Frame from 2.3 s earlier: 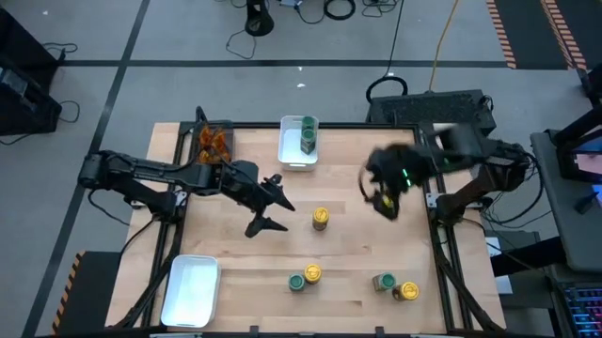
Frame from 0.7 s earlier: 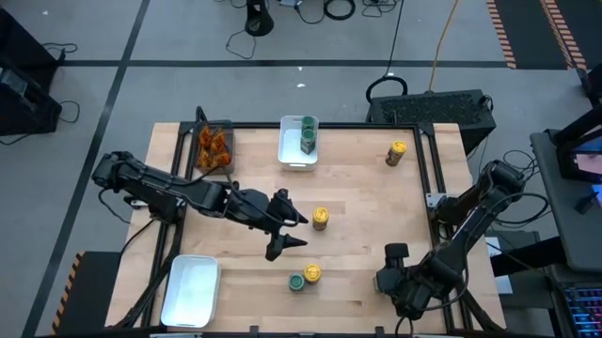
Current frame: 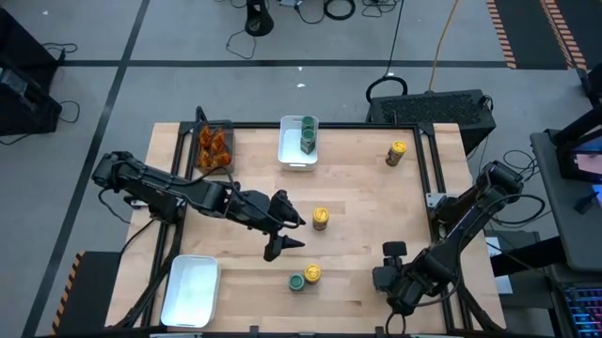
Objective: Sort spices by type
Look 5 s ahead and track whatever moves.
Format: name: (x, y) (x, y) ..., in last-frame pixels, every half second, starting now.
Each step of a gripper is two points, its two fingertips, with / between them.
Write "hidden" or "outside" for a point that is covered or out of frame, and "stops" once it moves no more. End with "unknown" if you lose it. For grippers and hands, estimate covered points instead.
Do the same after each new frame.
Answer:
green-lidded spice jar: hidden (358, 248) (310, 188) (299, 183) (300, 185) (301, 183) stops
robot's left gripper: (306, 224)/(304, 245) (296, 211)/(295, 232) (274, 172)/(274, 194) (268, 170)/(269, 190) (272, 164)/(275, 182) (270, 159)/(276, 174) (269, 157)/(276, 172) (290, 155)/(296, 170) (301, 159)/(305, 176) (306, 160)/(311, 177) (303, 164)/(308, 181)
robot's right gripper: (383, 286)/(382, 273) (361, 257)/(359, 242) (313, 183)/(313, 169) (297, 181)/(298, 170) (295, 186)/(296, 175) (299, 182)/(299, 169) (300, 181)/(300, 165) (333, 164)/(332, 147) (368, 143)/(370, 125) (374, 139)/(377, 121) (366, 145)/(369, 128)

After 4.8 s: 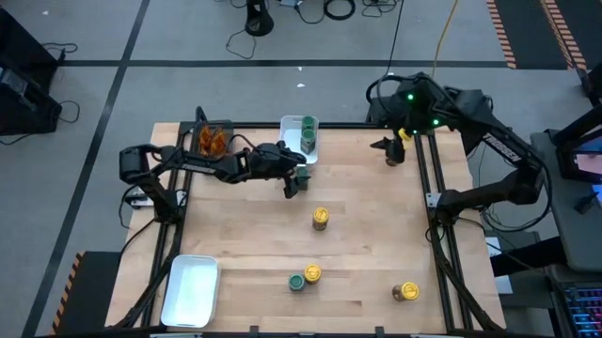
green-lidded spice jar: (302, 178) (302, 178) (302, 178) (302, 177) (299, 166) (288, 129) (291, 127) (292, 127) stops
robot's left gripper: (306, 161)/(310, 177) (303, 165)/(308, 181) (303, 165)/(308, 181) (304, 168)/(307, 179) (303, 156)/(307, 167) (282, 116)/(292, 123) (283, 111)/(293, 116) stops
robot's right gripper: (371, 146)/(373, 129) (363, 148)/(366, 131) (364, 153)/(368, 138) (362, 151)/(367, 135) (362, 151)/(367, 136) (358, 149)/(363, 134) (357, 148)/(362, 134) stops

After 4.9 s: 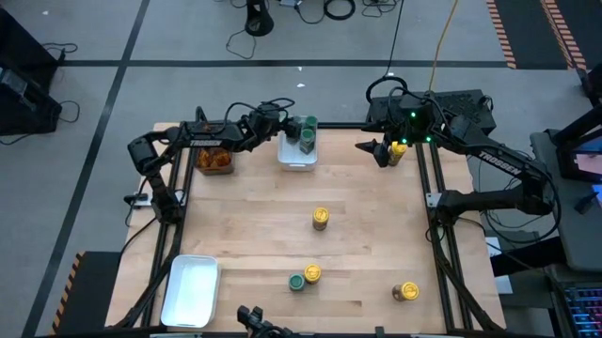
robot's left gripper: (280, 114)/(294, 118) (284, 116)/(298, 121) (302, 143)/(306, 156) (297, 212)/(291, 231) (304, 260)/(298, 282) (297, 273)/(293, 295) (299, 268)/(297, 291) (301, 271)/(300, 293) stops
robot's right gripper: (355, 145)/(360, 131) (355, 146)/(361, 132) (351, 154)/(355, 138) (350, 151)/(352, 133) (352, 155)/(354, 137) (356, 174)/(357, 157) (356, 182)/(356, 165) stops

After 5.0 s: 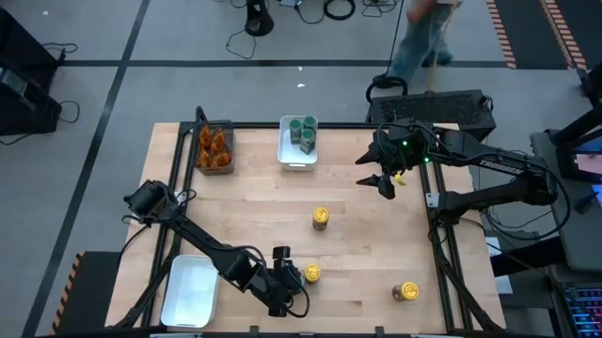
green-lidded spice jar: (296, 283) (293, 266) (301, 188) (290, 150) (289, 135) (292, 137) stops
robot's left gripper: (301, 275)/(300, 291) (297, 255)/(297, 271) (297, 175)/(303, 189) (289, 132)/(294, 145) (292, 125)/(294, 137) (294, 129)/(295, 141) (292, 126)/(294, 138) (294, 128)/(295, 139) (293, 126)/(295, 141) (290, 115)/(293, 133) (284, 127)/(285, 142)
robot's right gripper: (356, 182)/(356, 165) (356, 183)/(355, 165) (354, 169)/(352, 150) (354, 144)/(355, 126) (344, 134)/(349, 120) (344, 133)/(349, 119) (344, 133)/(349, 118) (344, 133)/(349, 119) (345, 137)/(349, 124) (344, 139)/(349, 127) (344, 147)/(348, 136)

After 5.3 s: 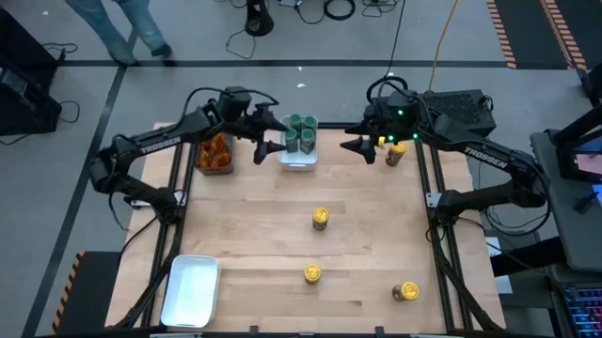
robot's left gripper: (289, 131)/(289, 148) (283, 167)/(277, 184) (288, 201)/(284, 221) (308, 229)/(309, 251) (319, 213)/(324, 233) (310, 208)/(315, 226) (321, 206)/(325, 225) stops
robot's right gripper: (339, 145)/(344, 133) (321, 173)/(325, 160) (318, 232)/(320, 217) (336, 268)/(339, 250) (338, 268)/(344, 252) (332, 250)/(340, 237) (328, 242)/(336, 230) stops

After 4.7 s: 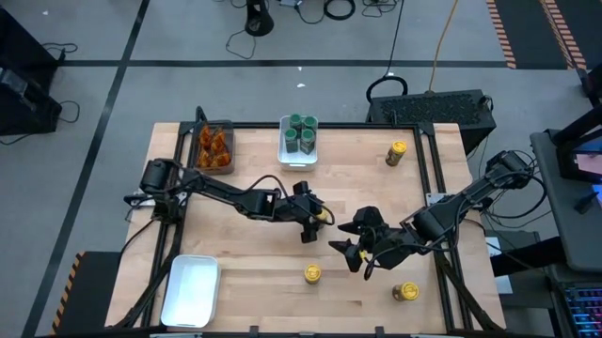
yellow-lidded spice jar: (320, 219) (319, 219) (315, 218) (309, 216) (277, 213) (233, 231) (204, 254) (199, 266) (202, 269) stops
robot's left gripper: (324, 203)/(327, 221) (324, 205)/(327, 223) (322, 208)/(325, 224) (320, 206)/(322, 221) (285, 195)/(285, 211) (237, 219)/(238, 235) (210, 244)/(207, 261) (206, 263)/(200, 280) (210, 259)/(205, 275) stops
robot's right gripper: (329, 241)/(338, 228) (330, 242)/(338, 228) (331, 241)/(339, 227) (331, 241)/(339, 227) (331, 242)/(339, 227) (332, 248)/(339, 232) (325, 242)/(332, 227) (319, 236)/(327, 222) stops

